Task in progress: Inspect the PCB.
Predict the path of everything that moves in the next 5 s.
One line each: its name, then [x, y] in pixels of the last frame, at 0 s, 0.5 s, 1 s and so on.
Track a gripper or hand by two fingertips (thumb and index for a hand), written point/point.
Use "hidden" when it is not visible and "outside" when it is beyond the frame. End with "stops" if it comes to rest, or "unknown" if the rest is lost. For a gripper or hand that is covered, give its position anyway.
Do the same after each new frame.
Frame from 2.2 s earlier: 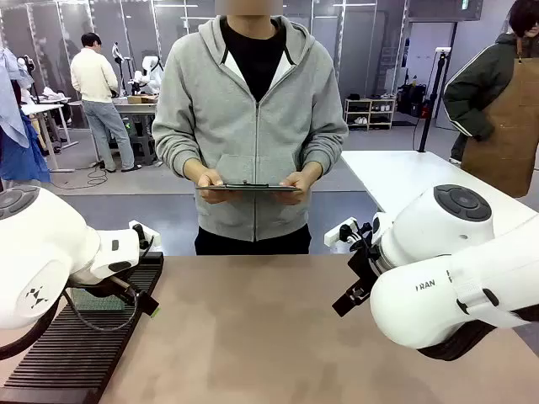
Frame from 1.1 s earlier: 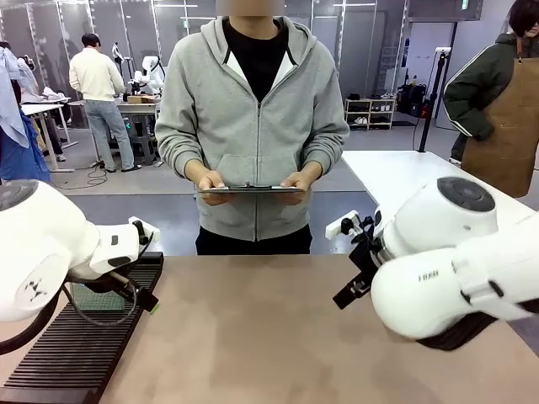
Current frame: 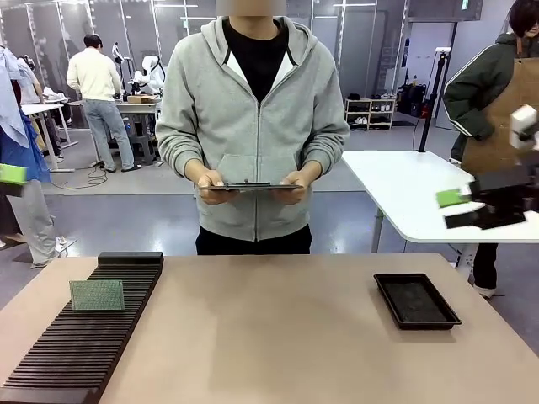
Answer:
robot's left gripper: [22, 179]/[23, 190] outside outside outside outside outside outside [37, 272]/[40, 251] [51, 281]/[65, 260] [63, 289]/[81, 269] [72, 296]/[79, 289]
robot's right gripper: [447, 224]/[441, 201] [499, 261]/[495, 227] [513, 279]/[517, 242] stops

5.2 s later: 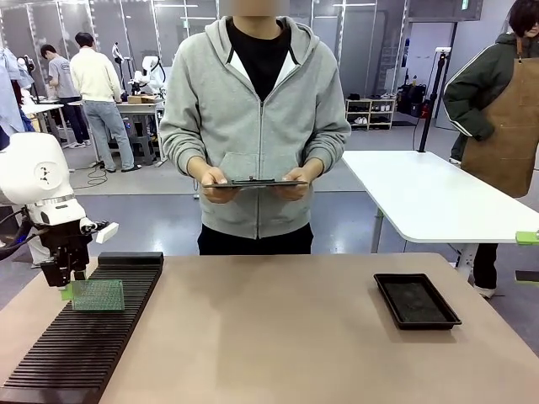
green circuit board: [97, 295] [97, 295] [95, 295] [95, 255] [113, 241] [130, 233] [142, 215] [156, 217] [166, 228] [169, 236] [171, 238]
robot's left gripper: [74, 296]/[79, 292] [77, 297]/[82, 293] [78, 293]/[78, 293] [76, 258]/[76, 258] [94, 251]/[94, 251] [125, 245]/[124, 245] [133, 231]/[133, 231] [148, 232]/[149, 232] [164, 239]/[164, 240] [165, 247]/[165, 248] [165, 249]/[165, 249]

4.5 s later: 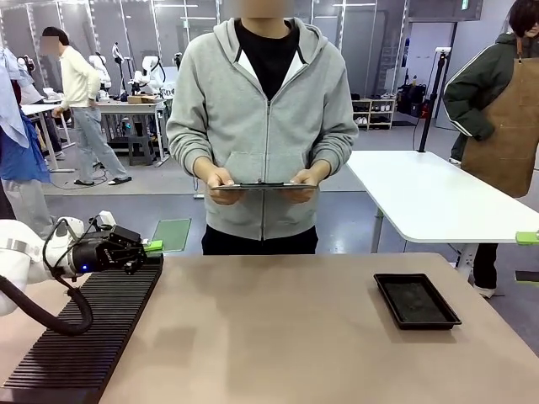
black clipboard with paper: [264, 186] [264, 185] [266, 184] [269, 185] [272, 186] [277, 186] [283, 185] [290, 184] [281, 189] [274, 194] [275, 195]
hand on the left: [231, 183]/[244, 194] [232, 183]/[244, 193] [233, 182]/[246, 192] [212, 188]/[229, 197] [191, 194]/[212, 202] [181, 203]/[202, 211] [179, 214]/[196, 222] [177, 224]/[190, 233] [176, 226]/[189, 235] [177, 224]/[190, 234] [179, 220]/[191, 230]
hand on the right: [292, 181]/[282, 194] [293, 180]/[283, 193] [295, 179]/[285, 192] [298, 180]/[288, 193] [300, 181]/[292, 194] [303, 180]/[294, 194] [306, 179]/[296, 193] [309, 177]/[298, 191] [303, 181]/[294, 197] [301, 186]/[294, 202] [303, 187]/[298, 203]
robot's left gripper: [165, 247]/[165, 248] [165, 249]/[165, 249] [165, 250]/[166, 250] [165, 250]/[166, 250] [165, 250]/[166, 250] [165, 250]/[166, 250] [165, 250]/[166, 250] [165, 250]/[166, 250] [165, 249]/[166, 250] [161, 242]/[167, 258] [158, 239]/[165, 261]

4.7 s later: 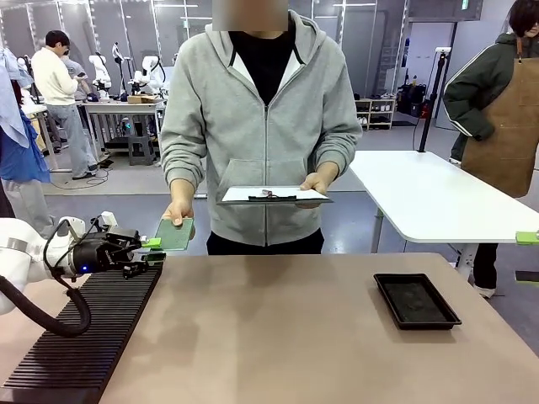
green circuit board: [173, 234] [175, 229] [179, 220] [185, 198] [221, 149] [227, 146] [229, 146] [252, 146] [245, 151] [234, 157] [256, 157]
hand on the left: [178, 223]/[190, 232] [181, 218]/[192, 229] [185, 211]/[193, 222] [195, 190]/[190, 205] [230, 145]/[227, 157] [234, 141]/[233, 154] [237, 141]/[235, 157] [237, 140]/[240, 149] [235, 142]/[236, 153] [237, 153]/[240, 162] [247, 152]/[251, 161]
robot's left gripper: [158, 240]/[165, 262] [155, 237]/[164, 263] [154, 236]/[163, 264] [154, 236]/[163, 264] [152, 235]/[161, 263] [122, 249]/[134, 287] [74, 261]/[93, 296] [68, 260]/[83, 299] stops

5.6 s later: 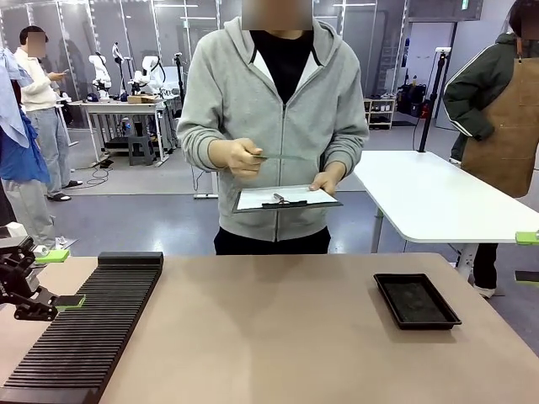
green circuit board: [282, 157] [295, 141] [295, 172] [301, 182] [307, 193] [318, 190] [324, 188] [324, 186] [322, 185] stops
black clipboard with paper: [285, 199] [292, 199] [294, 208] [291, 205] [289, 203] [294, 200] stops
hand on the left: [260, 151]/[264, 160] [280, 141]/[289, 149] [291, 167]/[298, 173] [296, 175]/[296, 186] [302, 184]/[295, 199] [312, 182]/[306, 198] [317, 180]/[312, 197] [316, 179]/[312, 195] [315, 178]/[311, 194] stops
hand on the right: [312, 188]/[310, 202] [318, 189]/[316, 203] [316, 194]/[318, 206] [318, 190]/[319, 204] [321, 186]/[319, 201] [323, 182]/[323, 198] stops
robot's right gripper: [514, 275]/[516, 239] [514, 275]/[516, 239] [514, 275]/[516, 239] [514, 275]/[516, 239] [514, 275]/[516, 239] [497, 249]/[502, 202] [442, 217]/[441, 162] [373, 211]/[366, 156] [335, 213]/[327, 160] [319, 209]/[314, 168] [319, 196]/[317, 181]

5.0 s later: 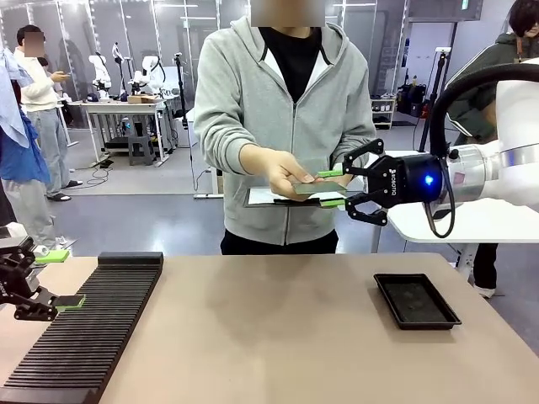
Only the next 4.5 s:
green circuit board: [319, 187] [320, 188] [320, 188] [320, 189] [320, 189] [320, 189] [320, 189] [325, 190] [335, 196] [370, 223]
hand on the left: [312, 180]/[308, 196] [311, 182]/[310, 196] [311, 183]/[311, 197] [312, 184]/[311, 197] [312, 184]/[311, 198] [311, 179]/[309, 203] [307, 169]/[307, 210] [293, 167]/[298, 209] [281, 164]/[290, 204] [278, 173]/[276, 192]
hand on the right: [321, 178]/[323, 194] [324, 179]/[324, 196] [325, 180]/[324, 197] [325, 181]/[324, 197] [325, 181]/[324, 198] [325, 182]/[324, 198] [324, 183]/[323, 199] [324, 185]/[323, 201] [322, 188]/[323, 203] [317, 192]/[318, 204]
robot's right gripper: [319, 196]/[317, 181] [317, 192]/[317, 190] [318, 192]/[318, 190] [318, 192]/[318, 191] [318, 192]/[318, 191] [318, 192]/[318, 191] [318, 192]/[318, 191] [319, 192]/[319, 190] [335, 201]/[335, 200] [376, 237]/[376, 236]

